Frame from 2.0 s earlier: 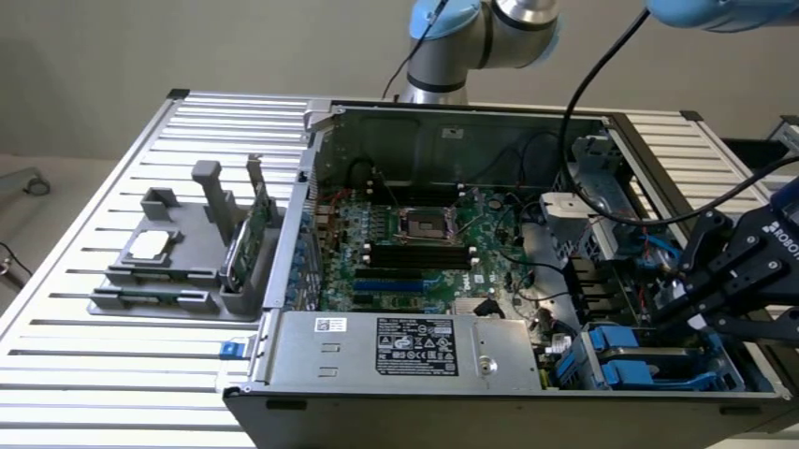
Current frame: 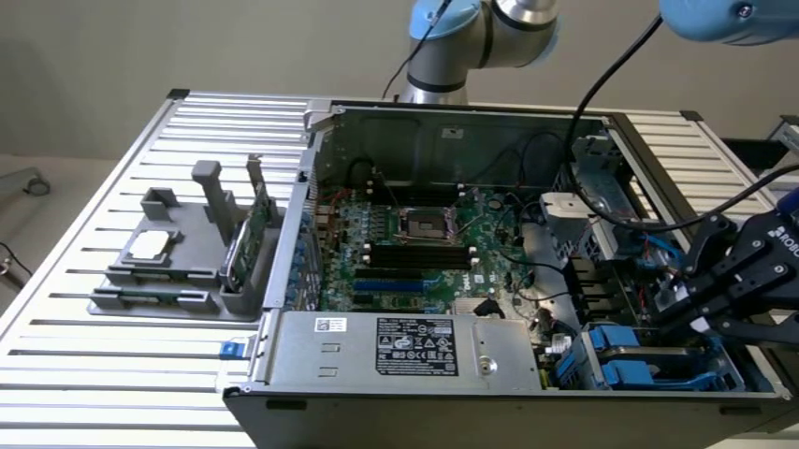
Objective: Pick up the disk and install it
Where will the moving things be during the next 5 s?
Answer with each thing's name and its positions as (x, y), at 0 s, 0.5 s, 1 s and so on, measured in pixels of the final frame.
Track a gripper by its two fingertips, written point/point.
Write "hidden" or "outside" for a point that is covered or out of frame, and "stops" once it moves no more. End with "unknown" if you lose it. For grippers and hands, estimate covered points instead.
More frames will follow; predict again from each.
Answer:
gripper: (669, 333)/(665, 326) (666, 337)/(663, 330) (665, 337)/(661, 330) (665, 339)/(660, 328) (671, 346)/(657, 319) (683, 353)/(657, 304) (692, 354)/(656, 289) (696, 347)/(659, 281) (696, 338)/(658, 272) (680, 327)/(652, 277) (664, 315)/(647, 282)

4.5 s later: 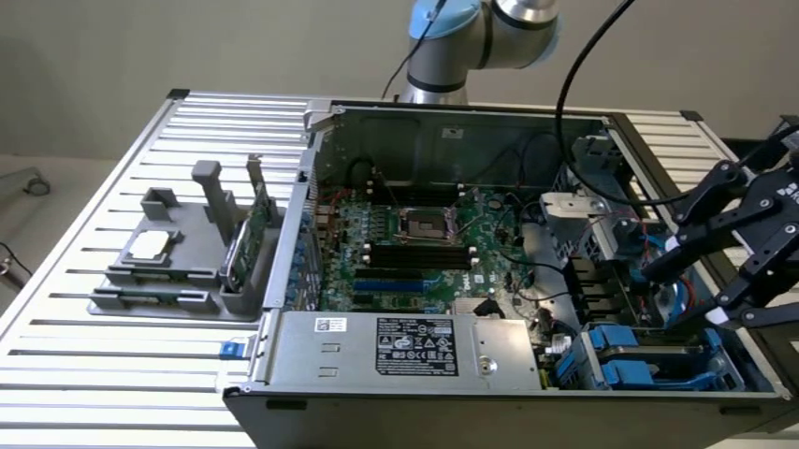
gripper: (680, 327)/(652, 277) (664, 315)/(647, 282) (651, 300)/(647, 291) (646, 295)/(645, 295) (643, 297)/(642, 293) (629, 304)/(622, 288) (621, 304)/(614, 289) (621, 304)/(614, 289) (621, 304)/(614, 289) (622, 300)/(615, 285) (626, 289)/(619, 275)

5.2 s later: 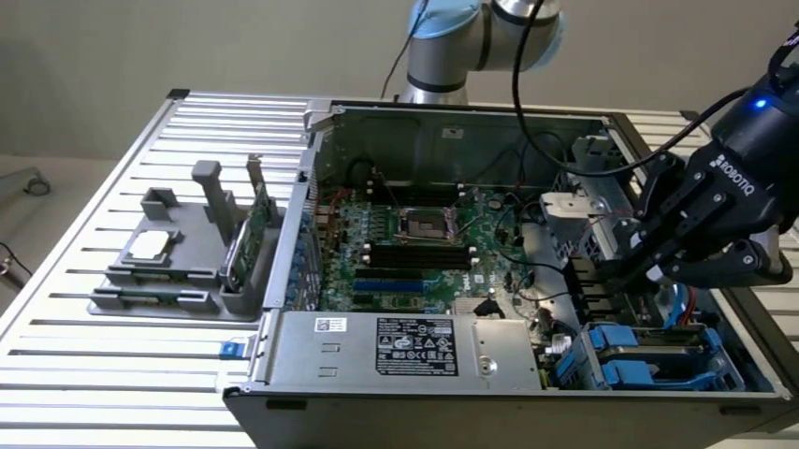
gripper: (630, 289)/(623, 276) (639, 295)/(631, 282) (641, 287)/(633, 275) (634, 277)/(627, 265) (629, 276)/(622, 264) (637, 280)/(630, 268) (645, 283)/(638, 271) (648, 285)/(640, 273) (648, 286)/(640, 275) (643, 287)/(636, 275) (640, 287)/(633, 276)

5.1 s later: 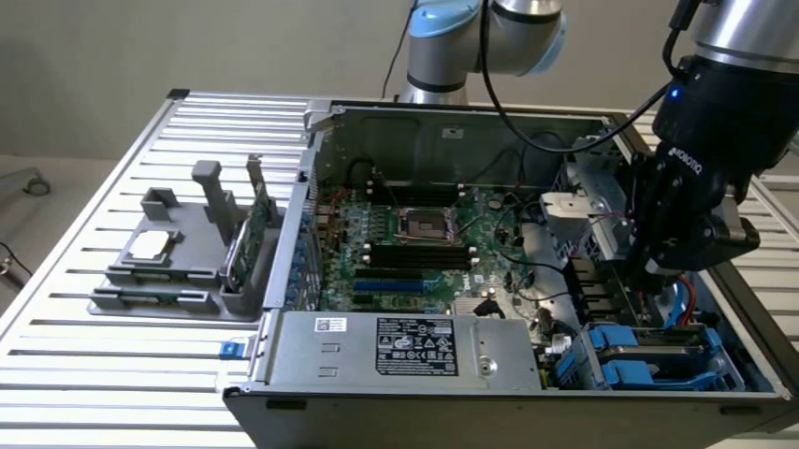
gripper: (640, 287)/(633, 276) (642, 289)/(635, 277) (643, 290)/(636, 278) (642, 287)/(640, 282) (642, 287)/(640, 282) (643, 289)/(641, 285) (648, 301)/(645, 296) (646, 302)/(643, 297) (640, 296)/(638, 291) stops

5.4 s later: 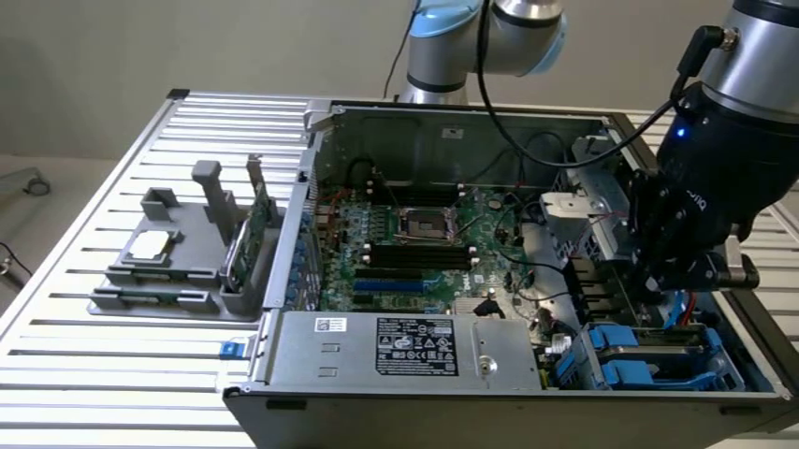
gripper: (639, 297)/(637, 291) (642, 301)/(639, 295) (645, 308)/(642, 303) (646, 317)/(643, 311) (647, 322)/(644, 316) stops

